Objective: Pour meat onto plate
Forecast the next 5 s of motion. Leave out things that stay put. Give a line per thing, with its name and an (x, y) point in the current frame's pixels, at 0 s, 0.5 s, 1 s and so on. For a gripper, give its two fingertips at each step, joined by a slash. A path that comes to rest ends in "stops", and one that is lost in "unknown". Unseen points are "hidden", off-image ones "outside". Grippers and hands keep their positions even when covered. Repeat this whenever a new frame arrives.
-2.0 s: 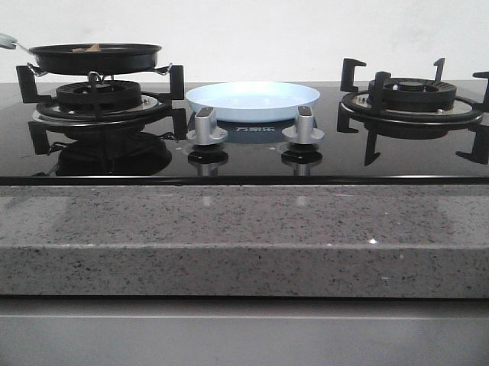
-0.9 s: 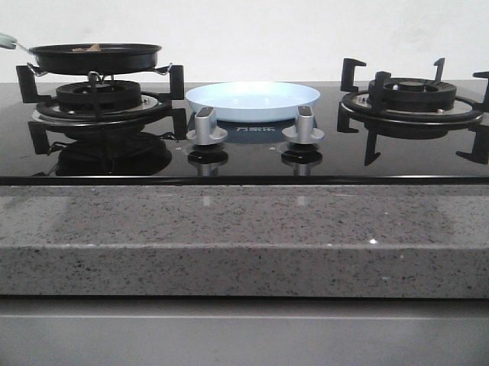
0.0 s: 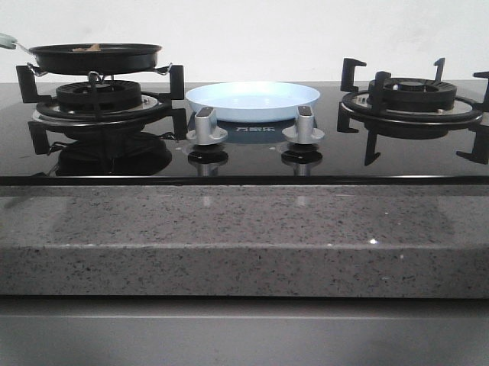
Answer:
light blue plate: (253, 101) (253, 101) (253, 101) (253, 101) (253, 101) (253, 101) (253, 101) (248, 106) (254, 46) (255, 56) (253, 85)
robot's right gripper: outside outside outside outside (332, 37)/(370, 42) (299, 70)/(331, 75) (294, 95)/(315, 98) (299, 95)/(300, 96) (314, 18)/(316, 18) (318, 41)/(320, 42) (318, 82)/(320, 83)

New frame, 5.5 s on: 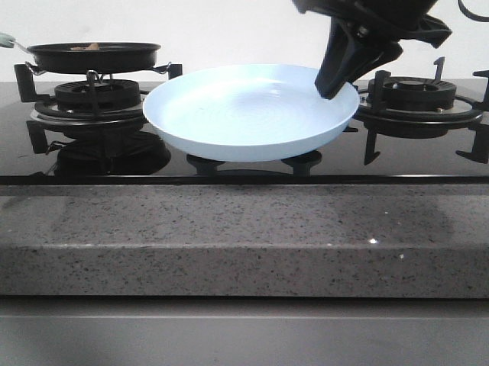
black frying pan: (94, 58) (94, 58) (94, 58) (94, 58) (94, 57) (99, 50) (113, 1) (160, 2) (205, 11) (221, 11) (219, 5)
brown meat slices: (89, 50) (89, 50) (89, 50) (89, 50) (89, 50) (92, 43) hidden (182, 1) (211, 34) (227, 70) (233, 108)

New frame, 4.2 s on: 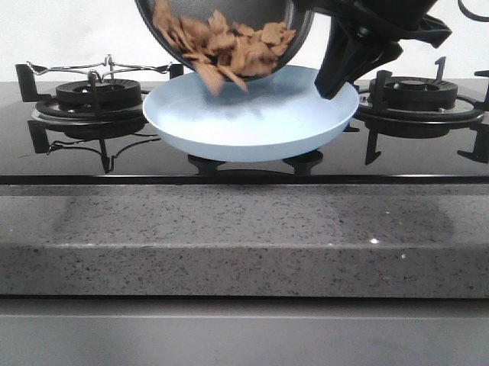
light blue plate: (251, 113) (251, 113) (251, 113) (251, 113) (251, 113) (251, 113) (251, 113) (251, 113) (251, 113) (251, 114) (259, 98)
black frying pan: (223, 15) (220, 9) (211, 6) (170, 7) (96, 2) (99, 35) (102, 55) stops
brown meat slices: (223, 47) (229, 86) (233, 108) (233, 108) (233, 108) (233, 108) (233, 108) (233, 109) (233, 109) (233, 109) (241, 94)

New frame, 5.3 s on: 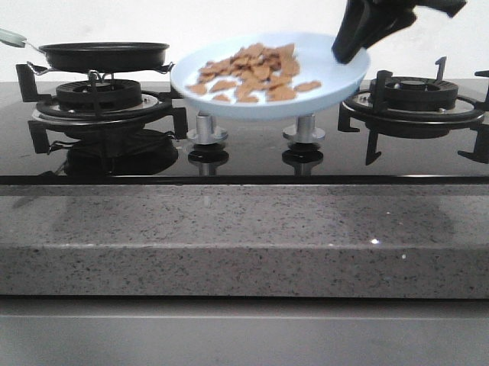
light blue plate: (270, 75) (259, 78) (250, 101) (251, 107) stops
brown meat slices: (252, 72) (245, 75) (238, 98) (238, 103) stops
robot's right gripper: (334, 50)/(336, 50) (309, 57)/(311, 58) (301, 84)/(304, 84) (304, 61)/(330, 65) outside outside outside outside stops

